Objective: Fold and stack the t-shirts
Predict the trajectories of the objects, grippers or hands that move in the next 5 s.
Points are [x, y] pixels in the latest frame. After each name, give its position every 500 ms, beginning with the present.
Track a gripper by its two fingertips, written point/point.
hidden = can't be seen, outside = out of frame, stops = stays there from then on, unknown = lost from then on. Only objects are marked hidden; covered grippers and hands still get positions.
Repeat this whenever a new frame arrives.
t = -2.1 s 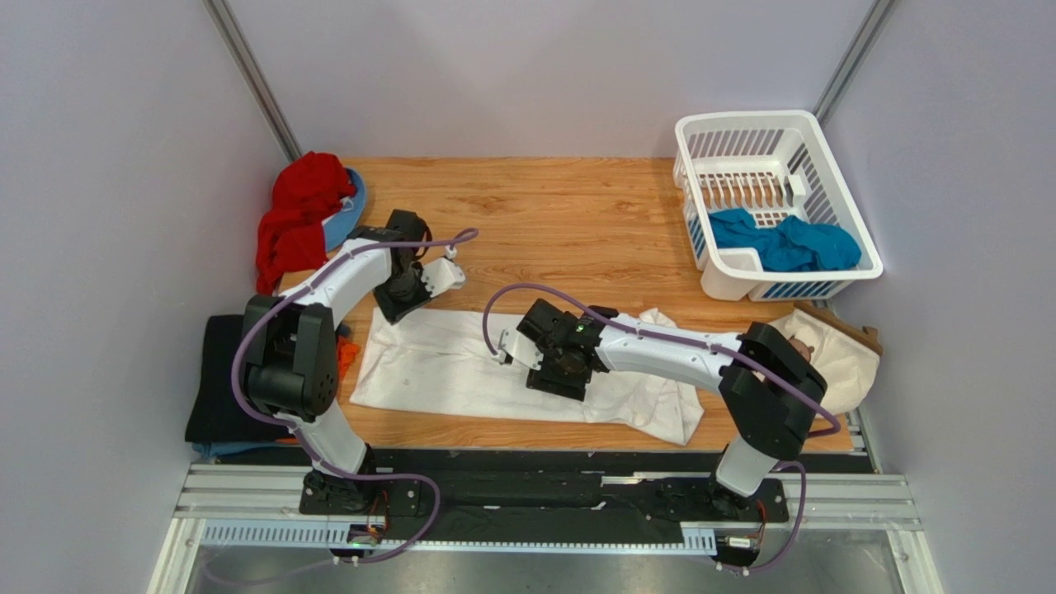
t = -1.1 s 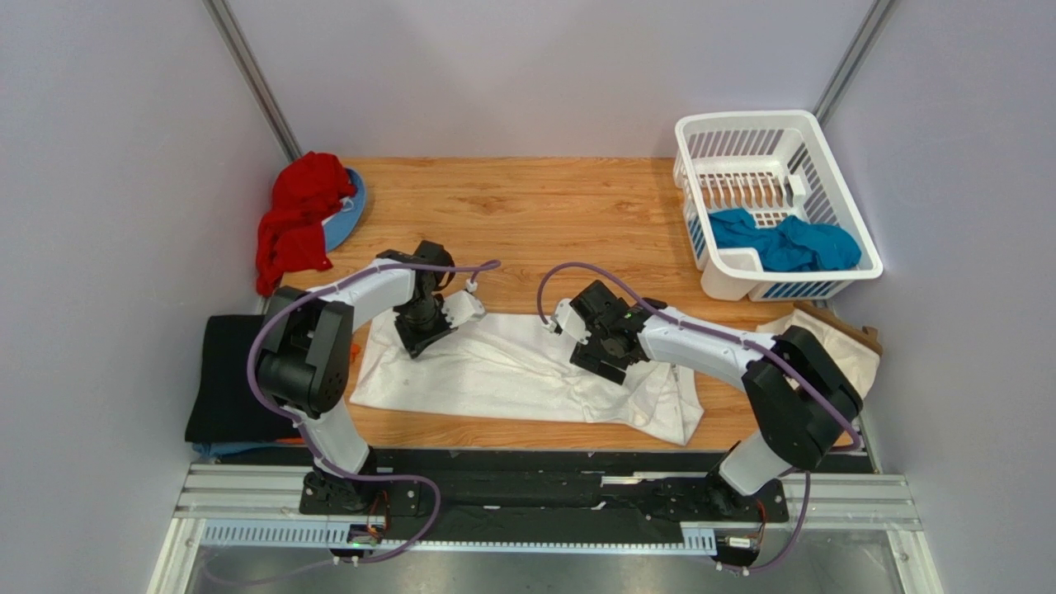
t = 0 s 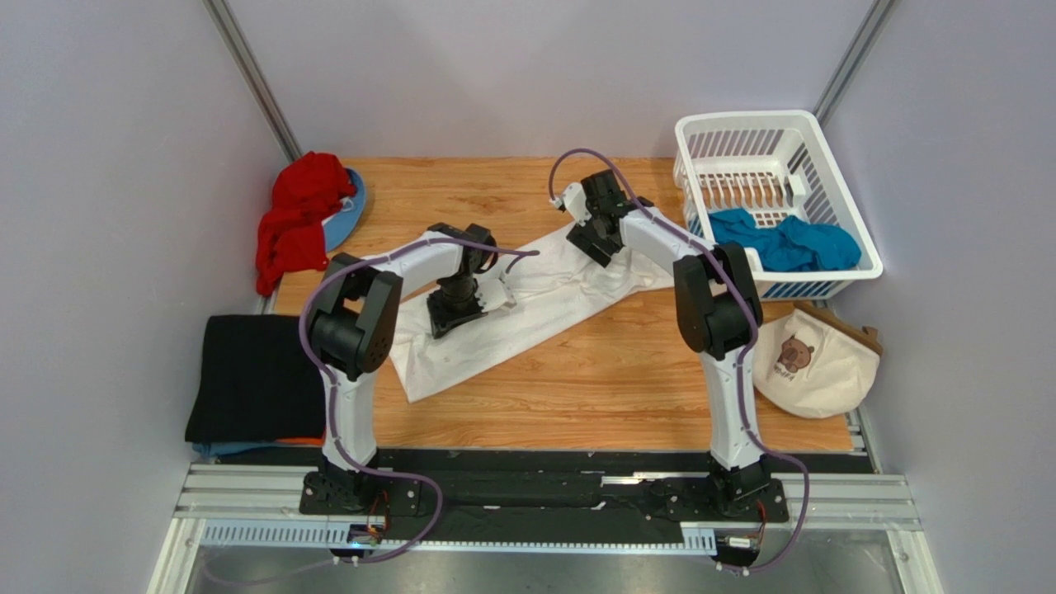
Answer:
white t-shirt: [523, 307] [539, 297] [551, 295] [556, 295] [562, 292] stops
robot's left gripper: [439, 337]/[439, 338] [473, 339]/[473, 340] [510, 349]/[510, 350] [545, 360]/[544, 361] [570, 363]/[570, 363] [580, 356]/[580, 358] [573, 332]/[572, 336] [502, 323]/[503, 330] [473, 284]/[476, 291] [465, 279]/[468, 285] [462, 279]/[465, 285]
robot's right gripper: [607, 257]/[627, 231] [600, 227]/[618, 200] [593, 218]/[608, 188] [572, 217]/[583, 185] [568, 217]/[577, 185] [571, 220]/[584, 187] [582, 196]/[606, 158] [623, 309]/[648, 271] [574, 382]/[585, 335] [543, 386]/[548, 348] [521, 400]/[522, 364]

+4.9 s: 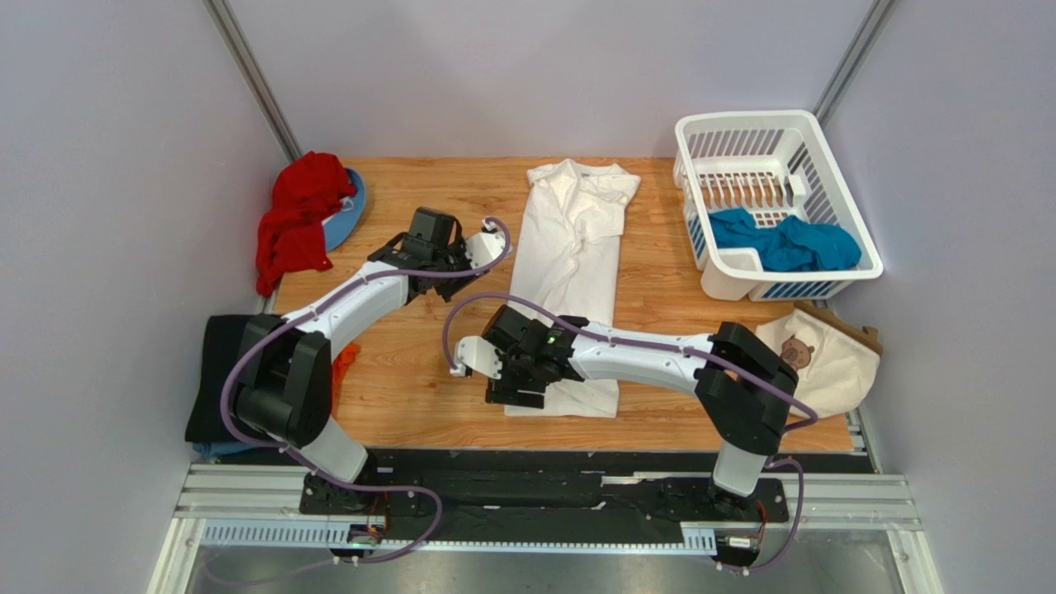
robot's left gripper: [463, 278]/[466, 285] [462, 279]/[465, 285] [461, 279]/[464, 284] [461, 282]/[463, 287] [460, 285]/[462, 290] [459, 289]/[461, 294] [463, 303]/[465, 308] [499, 367]/[500, 378] [517, 411]/[516, 425] [520, 417]/[520, 430] [514, 399]/[515, 418]
robot's right gripper: [524, 398]/[526, 362] [522, 402]/[522, 373] [523, 389]/[523, 388] [538, 385]/[538, 385] [570, 397]/[570, 397] [577, 411]/[578, 392] [592, 395]/[594, 374] [625, 413]/[627, 393] stops

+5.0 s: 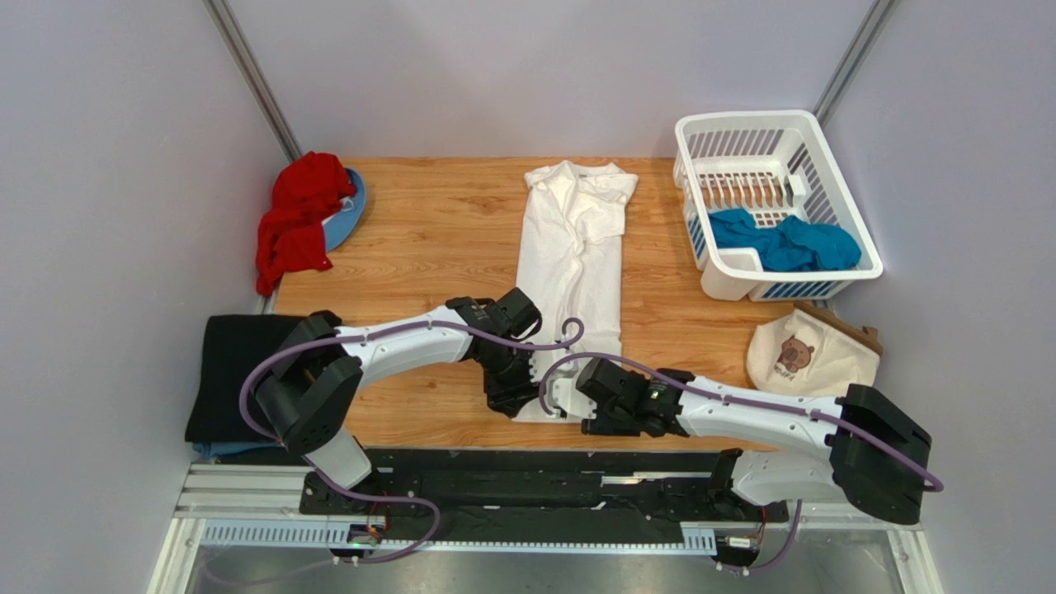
robot's left gripper: [514, 399]/[515, 418] [519, 399]/[521, 419] [522, 401]/[522, 411] [521, 401]/[522, 411] [519, 400]/[520, 410] [520, 399]/[521, 408] [525, 400]/[525, 409] [524, 401]/[525, 409] [523, 402]/[523, 409] [519, 408]/[519, 408] [521, 383]/[521, 383]
robot's right gripper: [620, 417]/[621, 389] [624, 418]/[625, 387] [626, 424]/[627, 392] [628, 430]/[627, 392] [624, 431]/[623, 393] [611, 426]/[610, 387] [603, 421]/[601, 383] [609, 424]/[605, 387] [605, 409]/[604, 395] [605, 402]/[605, 402] [605, 388]/[605, 388]

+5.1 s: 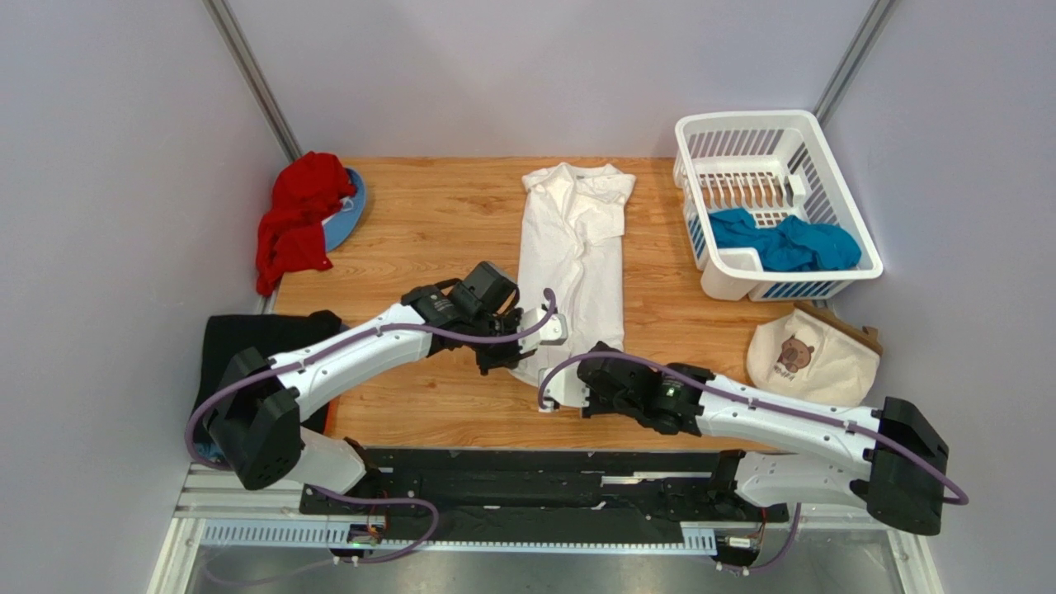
white t-shirt: [573, 276] [573, 258] [573, 250] stops
robot's left gripper: [515, 366]/[515, 366] [514, 315]/[514, 315] [519, 276]/[519, 276] [522, 262]/[522, 262] [517, 240]/[521, 248] [505, 239]/[511, 251] [489, 221]/[505, 247] [472, 221]/[493, 253] [475, 256]/[495, 287] [494, 274]/[510, 306] [500, 280]/[515, 311]
robot's right gripper: [605, 380]/[605, 380] [611, 329]/[611, 329] [608, 282]/[608, 282] [604, 286]/[605, 278] [603, 285]/[607, 266] [606, 281]/[612, 253] [609, 275]/[626, 234] [616, 273]/[645, 236] [620, 294]/[649, 257] [615, 329]/[636, 288] [605, 342]/[622, 301]

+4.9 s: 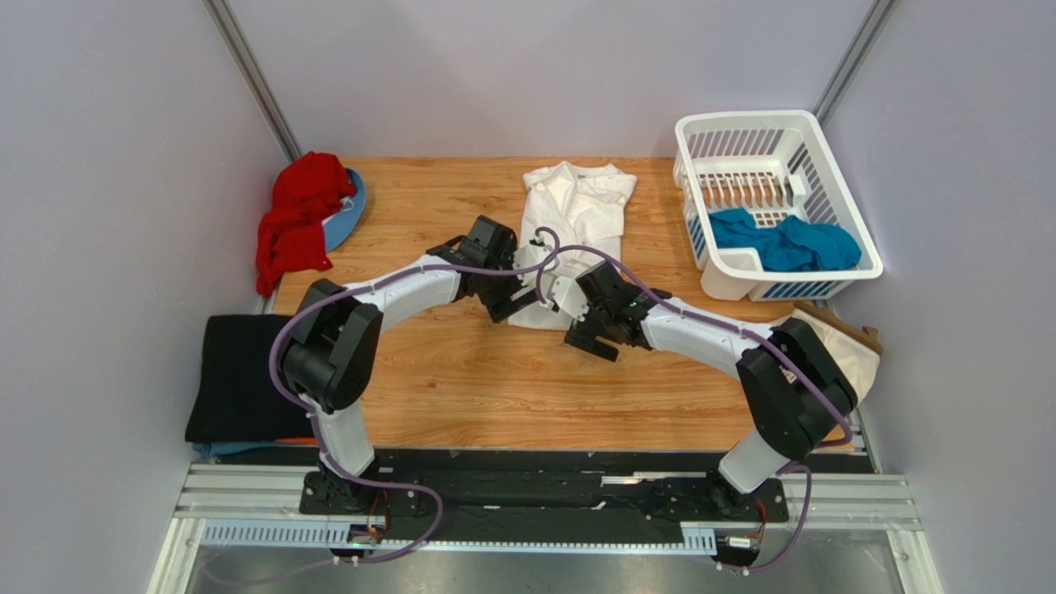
white t-shirt: [571, 248] [571, 248] [571, 248] [571, 247] [572, 246] [570, 246] [561, 278] [556, 310] [555, 302] [553, 284] [553, 276]
robot's left gripper: [499, 282]/[514, 313] [501, 286]/[515, 318] [503, 291]/[516, 322] [509, 292]/[521, 320] [515, 315]/[522, 330] [523, 329]/[523, 329] [513, 367]/[513, 367] [494, 407]/[494, 407] [497, 332]/[497, 332] [508, 262]/[508, 262] [506, 235]/[506, 235]
robot's right gripper: [606, 342]/[622, 301] [605, 339]/[620, 298] [610, 339]/[624, 300] [612, 334]/[622, 301] [616, 329]/[620, 307] [615, 320]/[615, 320] [615, 353]/[615, 353] [599, 395]/[599, 395] [604, 338]/[604, 338] [607, 277]/[607, 277] [606, 239]/[606, 239]

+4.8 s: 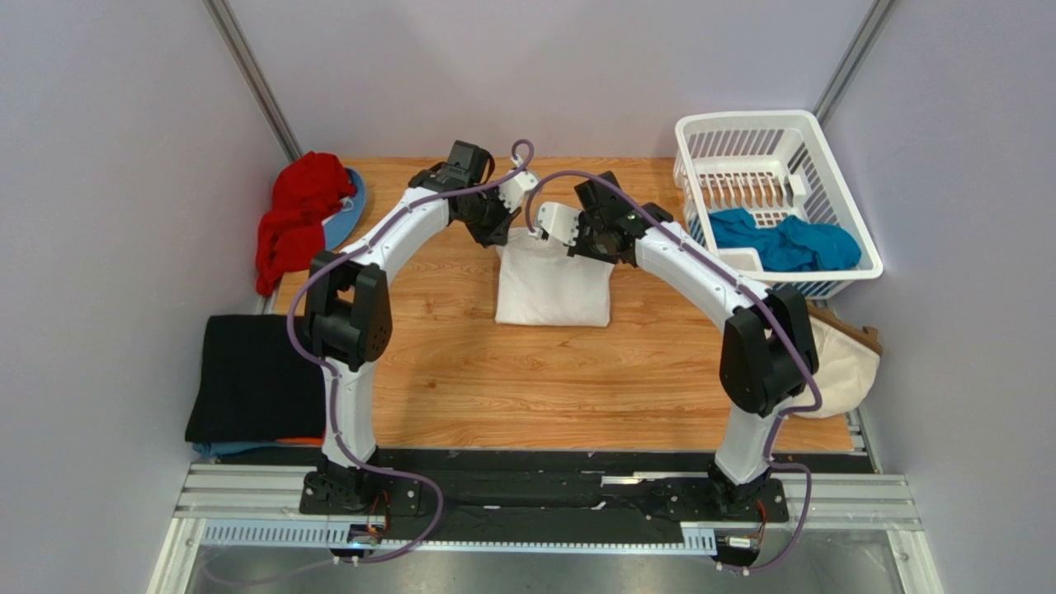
robot's left gripper: [505, 243]/[505, 243] [509, 235]/[510, 235] [499, 212]/[507, 220] [478, 195]/[489, 205] [475, 226]/[487, 237] [485, 269]/[497, 273] [499, 274]/[510, 273] [485, 273]/[496, 270] [487, 265]/[498, 261] [499, 264]/[512, 261] [497, 271]/[512, 268]
robot's right gripper: [605, 245]/[605, 245] [605, 251]/[607, 242] [606, 245]/[612, 224] [613, 223]/[628, 197] [629, 228]/[656, 201] [597, 236]/[620, 208] [589, 251]/[609, 222] [585, 257]/[604, 228] stops

